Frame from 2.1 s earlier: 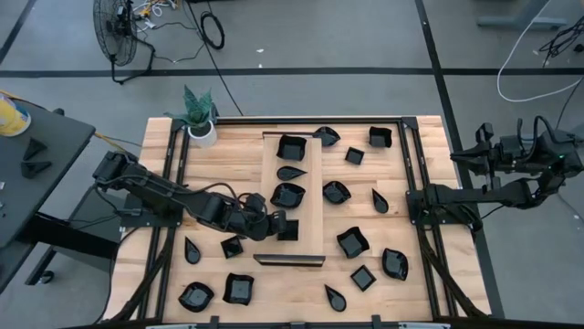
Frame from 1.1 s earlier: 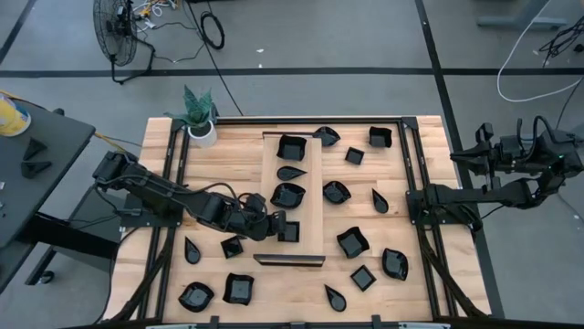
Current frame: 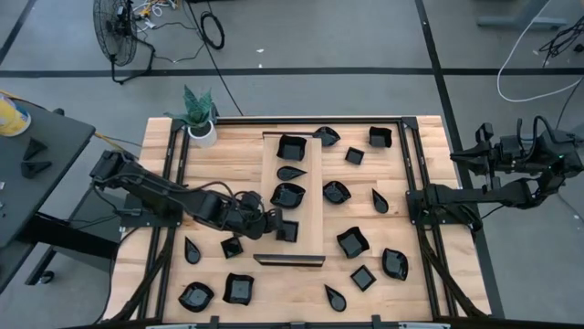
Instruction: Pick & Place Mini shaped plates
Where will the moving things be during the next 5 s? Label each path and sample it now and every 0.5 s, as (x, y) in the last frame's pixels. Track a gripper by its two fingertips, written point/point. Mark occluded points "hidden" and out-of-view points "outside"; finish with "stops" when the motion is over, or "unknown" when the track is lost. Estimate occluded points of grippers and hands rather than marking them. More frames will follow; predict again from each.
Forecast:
robot's left gripper: (277, 226)/(280, 226) (266, 220)/(270, 219) (240, 200)/(243, 200) (231, 205)/(234, 208) (225, 223)/(228, 226) (227, 225)/(229, 228) (236, 226)/(237, 230) (234, 225)/(237, 234) (230, 229)/(233, 242) (221, 233)/(225, 244) (224, 234)/(227, 245)

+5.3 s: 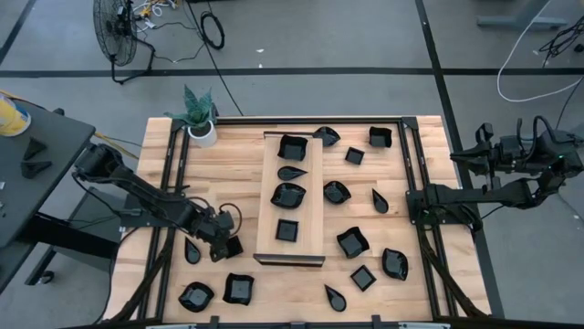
black square mini plate: (232, 247) (231, 247) (231, 247) (230, 247) (230, 250) (229, 250) (239, 243) (257, 232) (282, 229) (287, 229) (287, 229)
robot's left gripper: (225, 236)/(228, 247) (226, 238)/(228, 245) (226, 243)/(227, 245) (226, 245)/(226, 246) (226, 248)/(226, 248) (225, 247)/(225, 247) (227, 241)/(228, 241) (248, 231)/(248, 231) (274, 232)/(274, 232) stops

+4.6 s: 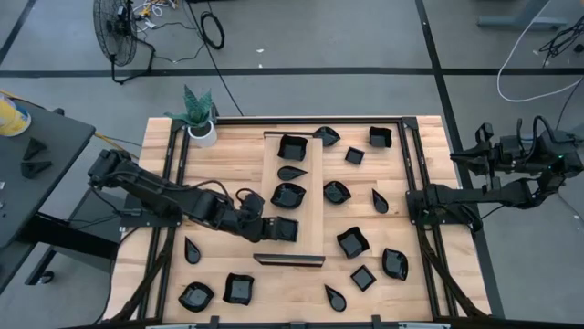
robot's left gripper: (277, 232)/(277, 232) (278, 233)/(279, 233) (278, 233)/(279, 233) (279, 233)/(279, 233) (277, 232)/(282, 233) (268, 228)/(273, 230) (225, 219)/(231, 223) (216, 233)/(222, 237) (214, 246)/(221, 247) (198, 253)/(206, 254) (191, 257)/(199, 259)

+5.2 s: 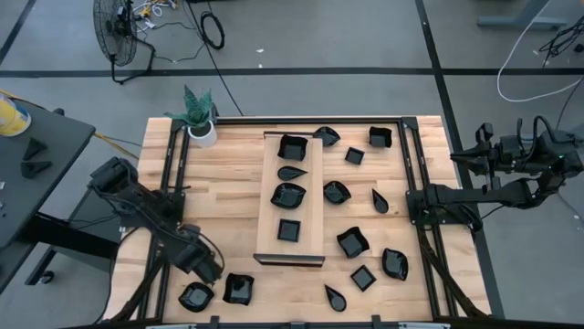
robot's left gripper: (176, 258)/(184, 260) (178, 257)/(186, 258) (182, 252)/(189, 254) (186, 251)/(193, 252) (189, 251)/(190, 252) (189, 252)/(191, 252) (192, 254)/(192, 254) (196, 250)/(196, 250) (200, 246)/(200, 246) (208, 229)/(208, 229) (222, 204)/(222, 204)

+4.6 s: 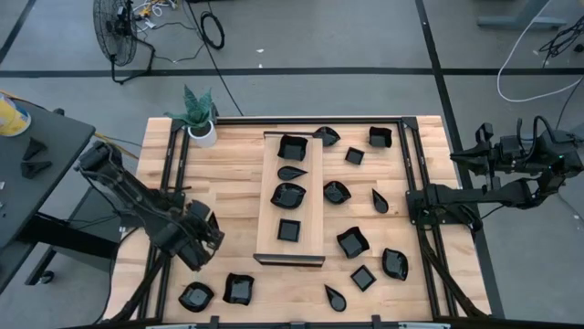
black teardrop mini plate: hidden hidden (249, 172) (261, 157) (266, 145) (276, 149) (284, 159) (288, 170) stops
robot's left gripper: (208, 224)/(208, 224) (225, 198)/(225, 198) (247, 164)/(247, 165) (264, 147)/(264, 147) (266, 137)/(266, 137) (279, 141)/(279, 141) (289, 156)/(288, 156) (291, 165)/(291, 165) (292, 165)/(291, 165) (295, 164)/(295, 164) (294, 160)/(294, 161)

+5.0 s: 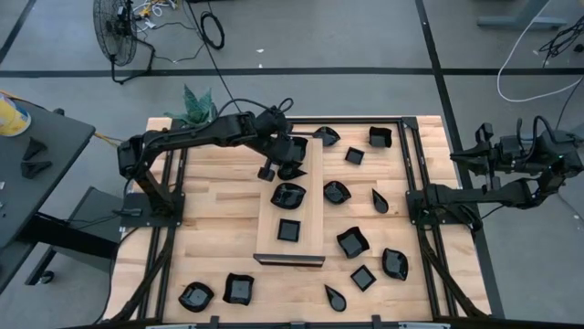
robot's left gripper: (294, 160)/(294, 161) (294, 162)/(294, 163) (294, 163)/(292, 166) (289, 155)/(287, 161) (262, 160)/(261, 166) (240, 191)/(239, 197) (227, 218)/(225, 224) (216, 237)/(210, 251) (202, 256)/(198, 269) (200, 264)/(194, 277) (206, 273)/(201, 286)

